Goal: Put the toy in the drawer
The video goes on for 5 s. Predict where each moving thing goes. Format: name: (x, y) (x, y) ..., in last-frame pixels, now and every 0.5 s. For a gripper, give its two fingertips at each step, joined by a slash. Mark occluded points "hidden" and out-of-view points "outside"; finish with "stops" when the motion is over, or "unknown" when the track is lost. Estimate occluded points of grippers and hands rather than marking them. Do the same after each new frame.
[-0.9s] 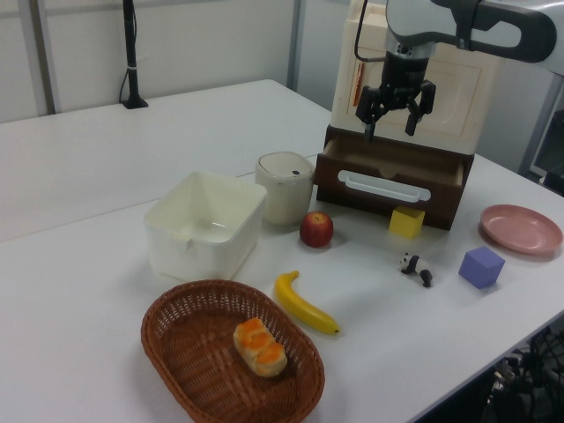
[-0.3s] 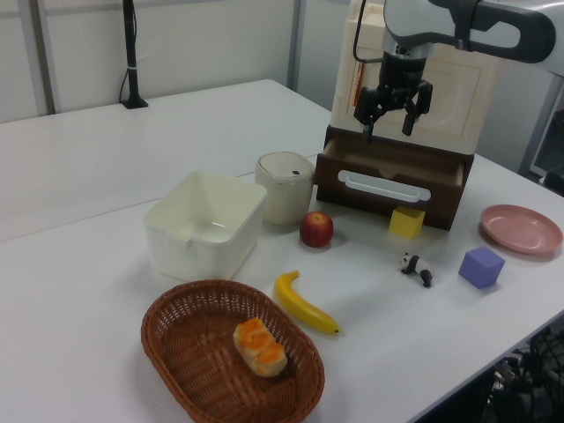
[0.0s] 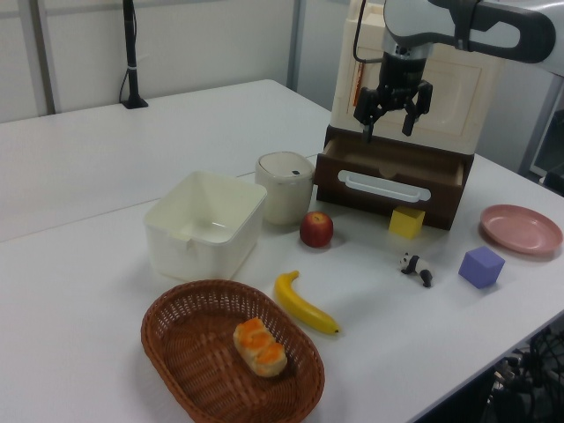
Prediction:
gripper: (404, 134)/(367, 140) (410, 151)/(372, 158) (424, 181)/(387, 191) (434, 200)/(398, 213) (422, 219)/(388, 232) (417, 231)/(384, 244) (437, 237)/(402, 247) (437, 247)/(403, 257) (435, 259)/(402, 270) (432, 263)/(401, 274) (422, 269)/(407, 274)

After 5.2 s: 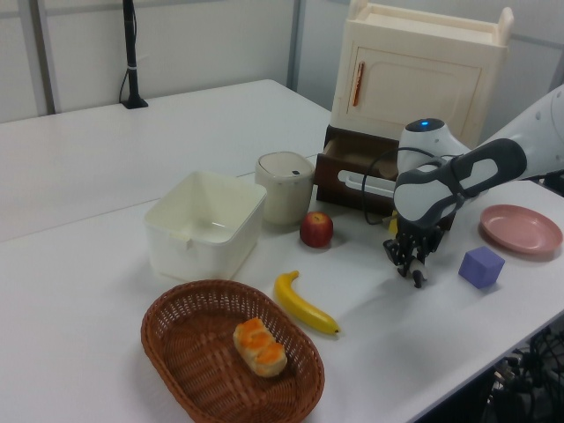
black and white panda toy: (414, 269) (375, 243) (355, 195) (357, 158) (392, 146) (415, 152) (419, 163) (404, 169) (396, 170) stops
gripper: (418, 268)/(403, 273) (377, 241)/(361, 246) (355, 190)/(339, 192) (352, 156)/(335, 156) (397, 147)/(381, 146) (423, 150)/(407, 150) (421, 166)/(406, 167) (430, 162)/(399, 163) (404, 148)/(369, 149) (380, 136)/(342, 137) (383, 141)/(345, 144)

